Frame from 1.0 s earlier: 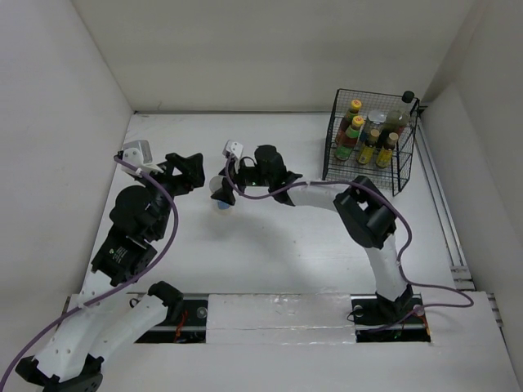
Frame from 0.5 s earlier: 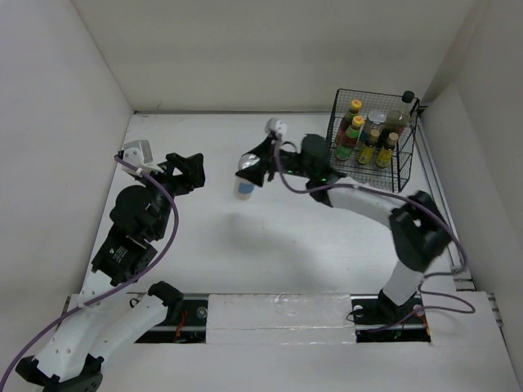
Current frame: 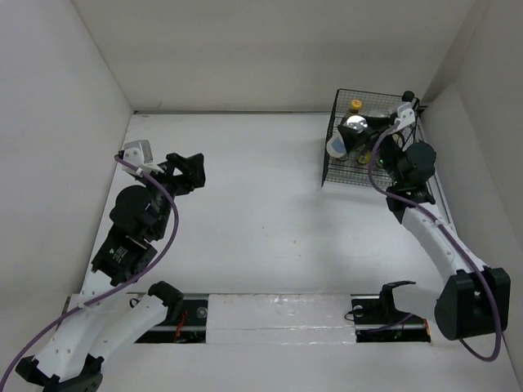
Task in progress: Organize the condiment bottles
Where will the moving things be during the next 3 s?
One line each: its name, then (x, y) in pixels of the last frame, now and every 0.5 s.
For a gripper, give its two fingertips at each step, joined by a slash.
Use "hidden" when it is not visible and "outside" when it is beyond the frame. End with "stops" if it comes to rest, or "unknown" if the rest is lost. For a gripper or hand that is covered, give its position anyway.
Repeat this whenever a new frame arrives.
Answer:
white shaker jar with blue label: (346, 137) (347, 151) (348, 157) stops
robot's right gripper: (340, 123)/(357, 115) (344, 134)/(361, 131) (336, 144)/(353, 141) (337, 141)/(362, 136) (300, 118)/(327, 101) (228, 203)/(242, 181) (225, 215)/(237, 192)

